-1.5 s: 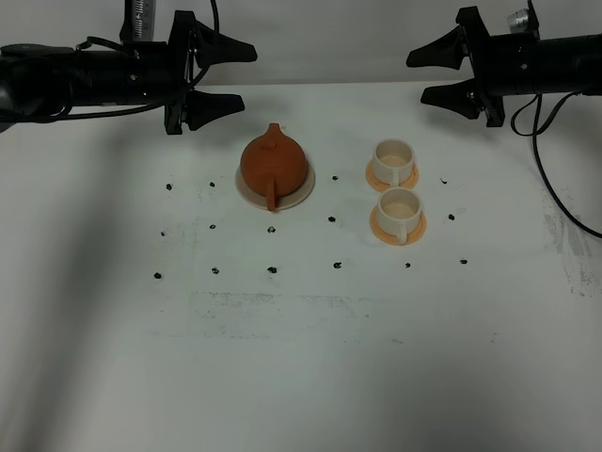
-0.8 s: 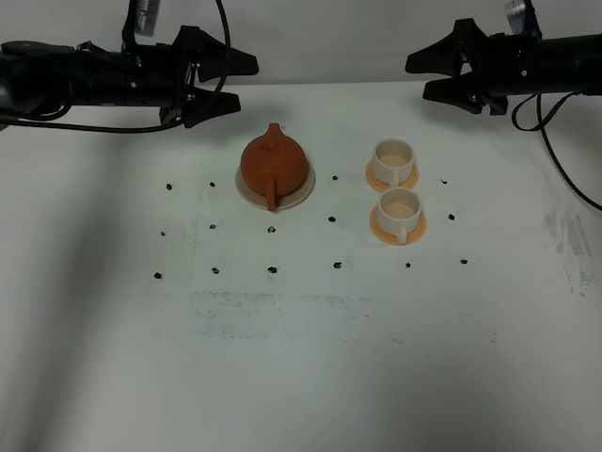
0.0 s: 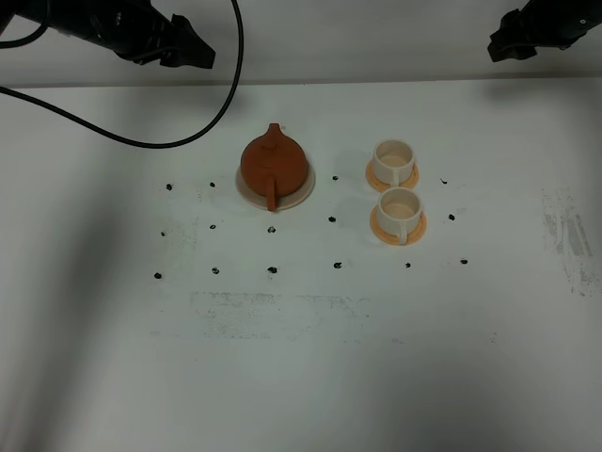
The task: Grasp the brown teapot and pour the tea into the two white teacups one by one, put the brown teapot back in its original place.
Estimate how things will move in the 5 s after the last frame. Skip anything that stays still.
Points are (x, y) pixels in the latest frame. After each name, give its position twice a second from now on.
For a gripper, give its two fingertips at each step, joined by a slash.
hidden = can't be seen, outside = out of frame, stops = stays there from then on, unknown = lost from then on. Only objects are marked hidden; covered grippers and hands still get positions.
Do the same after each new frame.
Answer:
left gripper: (213, 59)/(188, 54) (197, 66)/(171, 61) (182, 72)/(154, 68) (175, 90)/(144, 87) (204, 112)/(172, 114) (285, 125)/(254, 134) (306, 139)/(275, 149) (312, 155)/(280, 164) (313, 164)/(281, 172) stops

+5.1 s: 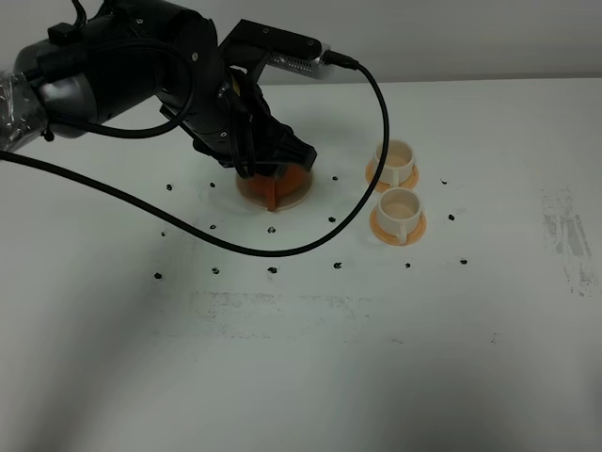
left gripper: (310, 164)/(280, 172) (308, 169)/(272, 175) (305, 174)/(264, 177) (302, 178)/(257, 179) (298, 181)/(252, 181) (295, 180)/(247, 181) (295, 175)/(247, 177) (295, 178)/(247, 180) (293, 180)/(248, 183) (293, 182)/(251, 184) (286, 185)/(262, 187)

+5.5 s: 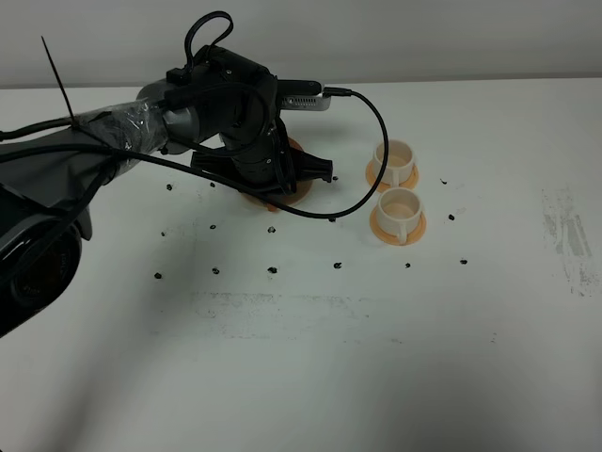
brown teapot: (275, 166) (276, 161) (287, 155) (315, 150) (342, 144) (347, 147) (350, 151) (349, 161) (350, 164) stops
left gripper: (276, 188)/(268, 188) (275, 184)/(267, 183) (278, 177)/(271, 174) (293, 164)/(288, 159) (308, 151)/(305, 144) (311, 148)/(310, 142) (314, 144)/(315, 138) (314, 148)/(317, 142) (316, 148)/(319, 142) (323, 151)/(326, 144) (324, 146)/(328, 140)

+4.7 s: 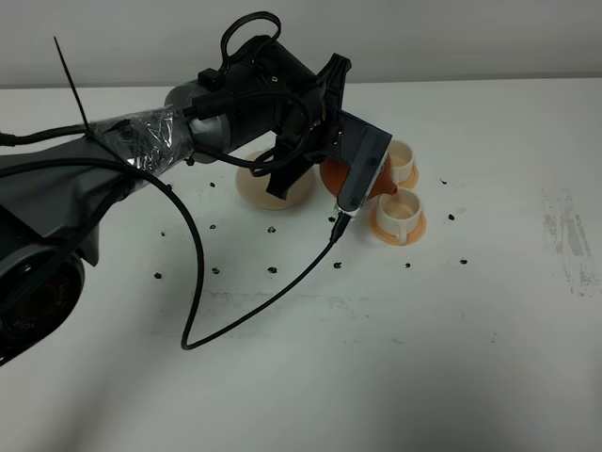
brown teapot: (356, 169) (352, 164) (354, 158) (357, 155) (359, 154) stops
left gripper: (325, 151)/(328, 144) (323, 143)/(328, 137) (326, 137)/(330, 132) (330, 134)/(334, 128) (332, 132)/(337, 126) (333, 131)/(338, 125) (335, 130)/(340, 124) (338, 128)/(343, 123) stops

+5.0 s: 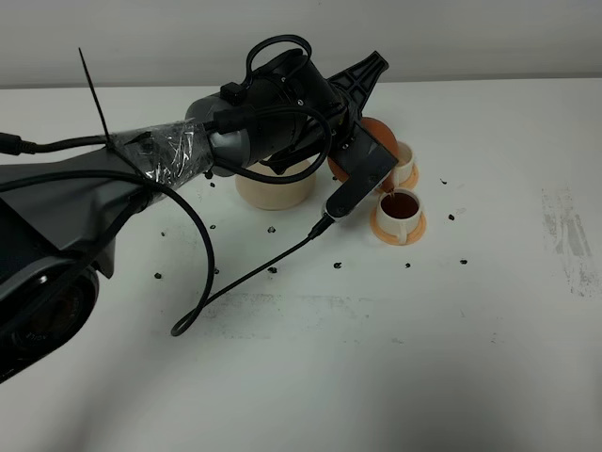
brown teapot: (362, 153) (367, 156) (350, 188) (332, 220) (315, 252) (335, 175) (356, 111) (358, 121) (351, 120) (348, 122) (353, 119)
left gripper: (340, 127)/(345, 122) (342, 132)/(347, 127) (321, 173)/(325, 168) (301, 215)/(302, 209) (281, 257)/(279, 250) (301, 179)/(299, 173) (322, 114)/(321, 107) (324, 118)/(324, 111) (320, 110)/(322, 104) (320, 106)/(323, 100) (327, 100)/(331, 94)

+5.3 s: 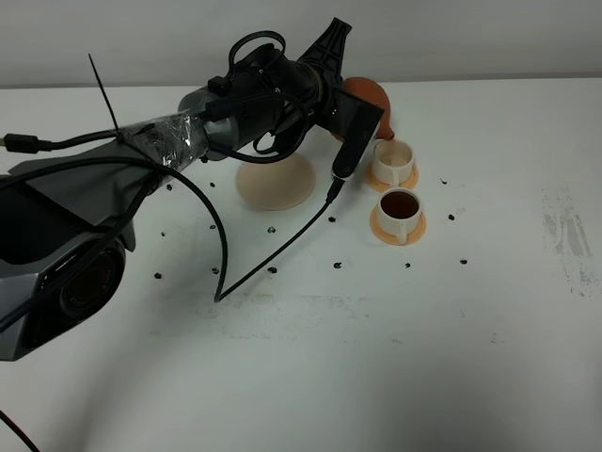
brown teapot: (357, 111) (357, 105) (360, 102) (362, 106) (363, 112) (367, 107) (372, 103) (374, 101) stops
left gripper: (332, 92)/(336, 87) (334, 85)/(339, 79) (337, 82)/(342, 76) (341, 84)/(347, 79) (346, 88)/(351, 83) (351, 83)/(357, 78) (357, 78)/(362, 74) (360, 75)/(365, 71) stops

